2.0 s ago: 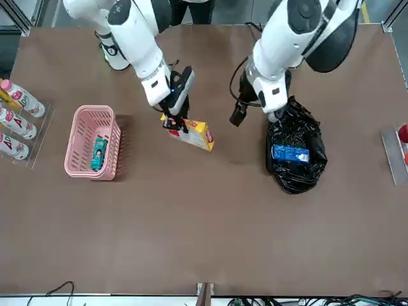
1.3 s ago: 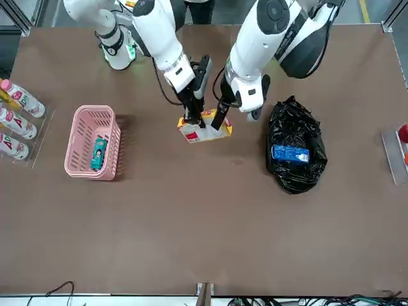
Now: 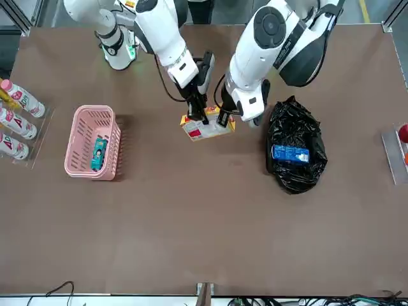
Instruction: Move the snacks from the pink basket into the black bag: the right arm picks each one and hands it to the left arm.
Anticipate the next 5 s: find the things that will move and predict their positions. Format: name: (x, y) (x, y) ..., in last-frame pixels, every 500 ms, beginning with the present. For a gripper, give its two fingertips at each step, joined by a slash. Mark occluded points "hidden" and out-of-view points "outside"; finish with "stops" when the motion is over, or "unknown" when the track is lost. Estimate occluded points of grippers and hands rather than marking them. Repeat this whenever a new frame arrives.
yellow snack box: (208, 124) (210, 126) (227, 126) (266, 127) (298, 126) (302, 126) (297, 134) (296, 144) (296, 147) stops
left gripper: (196, 119)/(207, 124) (197, 120)/(208, 124) (203, 128)/(210, 113) (179, 148)/(190, 123) (130, 156)/(147, 134) (93, 148)/(112, 136) (85, 140)/(104, 133) (85, 135)/(103, 132) (80, 136)/(98, 136) (85, 141)/(101, 142) (91, 149)/(106, 147)
right gripper: (222, 126)/(222, 119) (227, 129)/(226, 121) (244, 133)/(243, 125) (282, 134)/(283, 125) (314, 132)/(317, 123) (316, 132)/(319, 123) (311, 138)/(313, 130) (311, 147)/(312, 136) (312, 149)/(310, 133) (319, 147)/(316, 136) (332, 146)/(327, 139)

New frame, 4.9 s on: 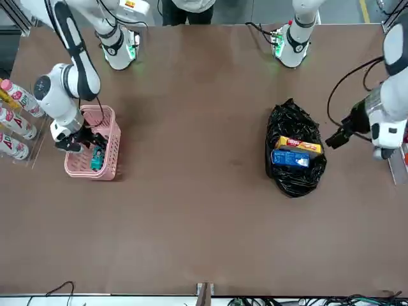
right gripper: (332, 148)/(326, 142) (330, 138)/(329, 128) (333, 122)/(331, 107) (330, 121)/(329, 106) (329, 121)/(328, 107) (328, 123)/(327, 109) (328, 124)/(327, 111) (330, 125)/(329, 112) (333, 126)/(331, 113) (334, 126)/(333, 113) (338, 127)/(337, 114)

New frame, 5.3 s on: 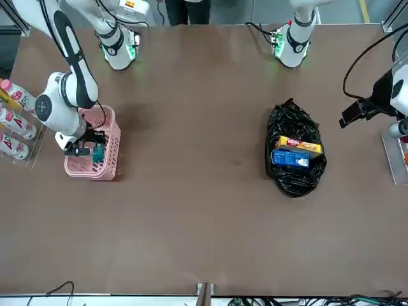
teal snack box: (99, 148) (92, 143) (93, 143) (110, 145) (143, 143) (181, 134) (215, 122) (233, 111) (242, 100) (247, 99) (246, 98)
left gripper: (93, 150)/(105, 141) (87, 150)/(98, 135) (88, 148)/(97, 132) (106, 143)/(113, 131) (137, 140)/(145, 133) (174, 138)/(179, 127) (207, 130)/(209, 117) (224, 120)/(226, 108) (233, 110)/(234, 97) (238, 109)/(239, 96) (238, 109)/(239, 96)
right gripper: (342, 128)/(341, 116) (342, 126)/(341, 115) (340, 124)/(338, 116) (332, 127)/(330, 120) (319, 124)/(317, 118) (298, 123)/(296, 115) (276, 122)/(275, 113) (259, 120)/(260, 111) (258, 106)/(259, 96) (266, 95)/(267, 84) (256, 91)/(257, 82)

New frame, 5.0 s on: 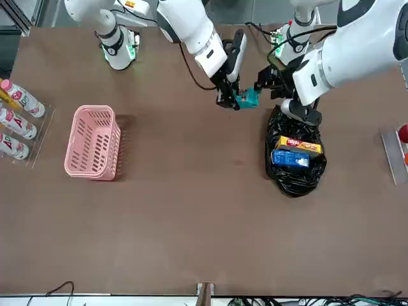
teal snack box: (246, 98) (246, 98) (247, 97) (249, 97) (266, 105) (288, 115) (302, 121) (304, 121) (306, 127) (308, 135) (310, 140)
left gripper: (238, 109)/(239, 96) (238, 108)/(240, 95) (239, 108)/(240, 94) (239, 109)/(243, 92) (236, 113)/(243, 91) (233, 116)/(242, 90) (215, 126)/(227, 99) (173, 145)/(191, 121) (135, 143)/(155, 125) (99, 126)/(120, 116) (68, 110)/(90, 107)
right gripper: (256, 91)/(257, 82) (252, 94)/(254, 85) (252, 95)/(255, 88) (256, 95)/(258, 89) (274, 103)/(276, 98) (296, 114)/(299, 108) (310, 121)/(312, 116) (312, 122)/(314, 118) (316, 128)/(318, 124) (323, 136)/(323, 132) (331, 135)/(331, 129)

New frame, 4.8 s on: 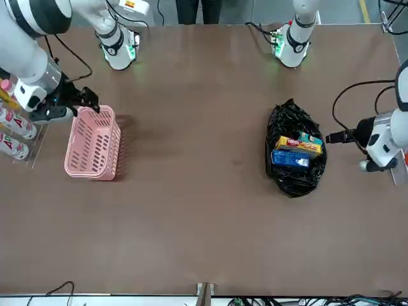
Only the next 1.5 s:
left gripper: (77, 115)/(99, 112) (54, 102)/(78, 101) (31, 89)/(56, 91) (13, 78)/(40, 82)
right gripper: (327, 142)/(326, 137) (338, 126)/(338, 117) (348, 110)/(349, 96) (356, 97)/(358, 80)

